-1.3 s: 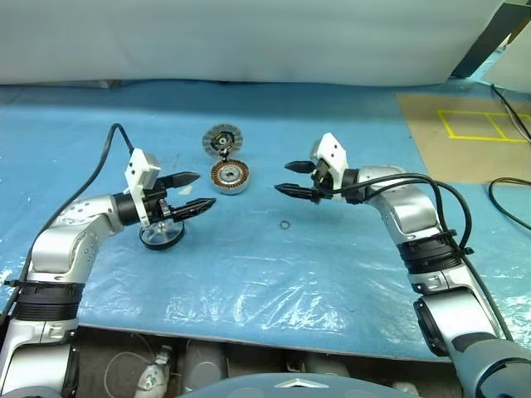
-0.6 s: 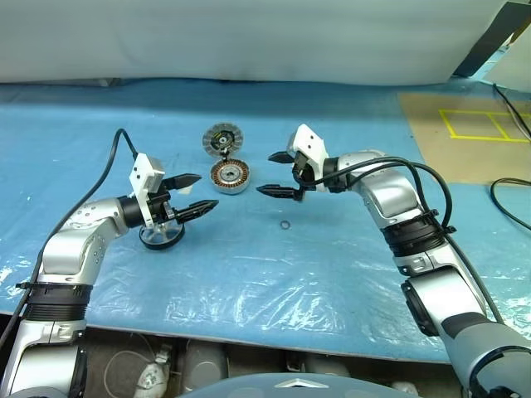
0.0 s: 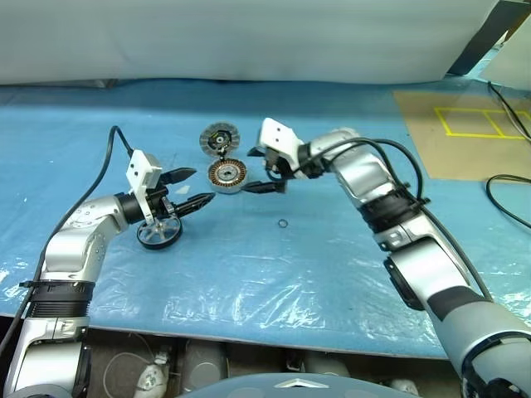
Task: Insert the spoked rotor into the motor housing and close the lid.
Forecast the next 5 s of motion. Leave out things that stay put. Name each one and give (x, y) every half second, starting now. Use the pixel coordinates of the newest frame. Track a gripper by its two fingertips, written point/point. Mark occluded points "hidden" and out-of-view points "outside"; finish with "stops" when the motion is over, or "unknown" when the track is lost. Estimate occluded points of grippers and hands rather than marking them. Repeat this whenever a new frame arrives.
motor housing with copper coils: (230, 177) (228, 176) (226, 176) (226, 177) (231, 194) (235, 210) (242, 220) (247, 222) stops
round metal motor lid: (220, 139) (219, 139) (218, 139) (217, 139) (221, 156) (224, 173) (225, 184) (223, 190) stops
left gripper: (197, 170)/(216, 195) (197, 176)/(217, 200) (197, 181)/(217, 204) (198, 183)/(218, 206) (201, 186)/(219, 210) (204, 189)/(220, 213) (206, 192)/(222, 216) (207, 194)/(225, 218) (209, 213)/(226, 239) (216, 218)/(232, 247) (218, 219)/(233, 248)
right gripper: (247, 154)/(241, 188) (240, 160)/(233, 191) (232, 167)/(226, 194) (227, 175)/(221, 192) (232, 192)/(226, 210) (237, 209)/(231, 227) (242, 217)/(234, 238) (247, 218)/(242, 235) (275, 201)/(267, 220) (285, 200)/(274, 218) (285, 212)/(275, 233)

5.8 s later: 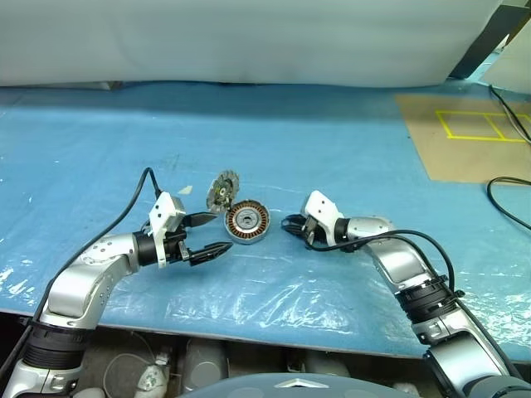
small dark washer: (285, 224) (264, 202) (246, 219) stops
right gripper: (285, 219)/(281, 226) (264, 197)/(261, 206) (245, 215)/(243, 221) (243, 216)/(241, 223) (244, 215)/(242, 221) (244, 215)/(242, 221) (244, 212)/(242, 223) (239, 206)/(239, 217) (237, 208)/(239, 214) (234, 206)/(235, 212) (228, 201)/(228, 206)

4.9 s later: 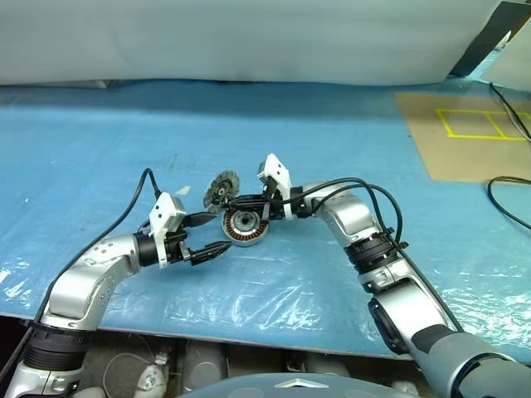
left gripper: (217, 216)/(232, 244) (219, 215)/(234, 244) (220, 215)/(235, 244) (221, 215)/(236, 244) (220, 216)/(236, 244) (222, 214)/(237, 242) (222, 215)/(238, 242) (221, 215)/(237, 243) (222, 215)/(238, 243) (213, 216)/(228, 245) (168, 222)/(183, 254)
right gripper: (227, 201)/(228, 206) (229, 201)/(230, 206) (230, 200)/(231, 205) (231, 207)/(233, 212) (231, 206)/(232, 211) (237, 216)/(239, 221) (222, 197)/(223, 202) (229, 199)/(229, 204) (233, 213)/(235, 218) (233, 205)/(234, 210) (256, 209)/(256, 213)

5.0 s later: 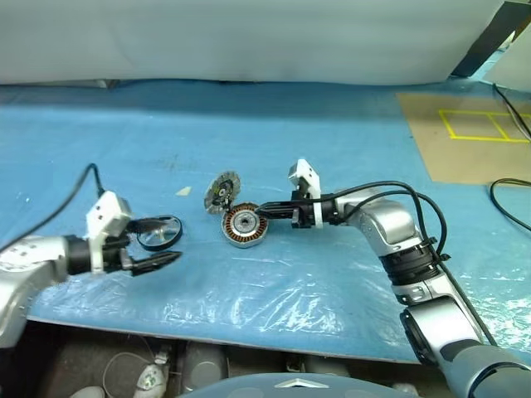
round metal motor lid: (222, 193) (222, 193) (222, 193) (222, 193) (226, 192) (227, 192) (227, 192) (227, 192) (227, 192) (230, 192) (233, 192)
spoked rotor: (159, 232) (159, 232) (159, 232) (161, 232) (162, 232) (164, 232) (169, 237) (196, 246) (246, 224) (245, 227) (244, 230)
left gripper: (168, 222)/(183, 254) (150, 206)/(156, 239) (168, 214)/(168, 246) (160, 200)/(162, 227) (164, 213)/(161, 232) (169, 220)/(164, 239) (171, 228)/(168, 244) (196, 235)/(192, 251) (245, 214)/(245, 232) (245, 211)/(243, 234) (245, 209)/(240, 235)
right gripper: (256, 209)/(256, 213) (271, 216)/(270, 221) (270, 227)/(270, 232) (268, 227)/(267, 232) (268, 224)/(268, 229) (269, 219)/(269, 224) (267, 217)/(267, 222) (270, 216)/(270, 220) (275, 210)/(275, 215) (277, 212)/(277, 217) (279, 214)/(278, 219)

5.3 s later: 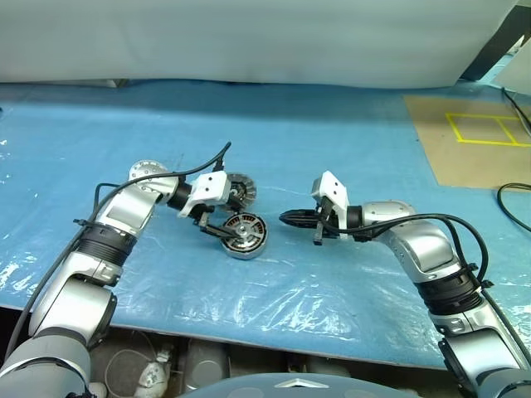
motor housing with copper coils: (244, 236) (238, 237) (236, 237) (236, 237) (234, 239) stops
round metal motor lid: (235, 192) (239, 193) (237, 194) (237, 194) (235, 195) (233, 197) (233, 197) (232, 197) (227, 218) (228, 227) (229, 235)
spoked rotor: (244, 232) (238, 234) (236, 235) (236, 235) (234, 235) (233, 236) (231, 236) (231, 236) (230, 237) hidden hidden
left gripper: (245, 207)/(239, 236) (226, 215)/(225, 246) (210, 217)/(218, 247) (208, 220)/(218, 250) (212, 219)/(221, 249) (210, 221)/(220, 250) (207, 220)/(219, 246) (186, 200)/(201, 221) (185, 201)/(201, 222) (189, 202)/(205, 223) (193, 203)/(208, 225)
right gripper: (280, 216)/(280, 220) (260, 223)/(260, 228) (230, 226)/(230, 231) (231, 224)/(232, 229) (228, 212)/(229, 216) (228, 223)/(229, 228) (266, 211)/(266, 216) (230, 177)/(231, 182) (217, 214)/(217, 219) (221, 211)/(220, 216) (224, 209)/(223, 214)

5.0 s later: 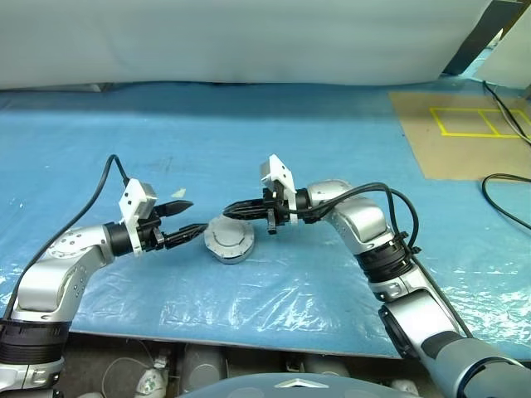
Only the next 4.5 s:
right gripper: (224, 209)/(223, 214) (227, 215)/(224, 245) (226, 218)/(225, 250) (228, 219)/(228, 250) (229, 218)/(229, 248) (231, 216)/(229, 245) (232, 216)/(229, 245) (230, 216)/(226, 244) stops

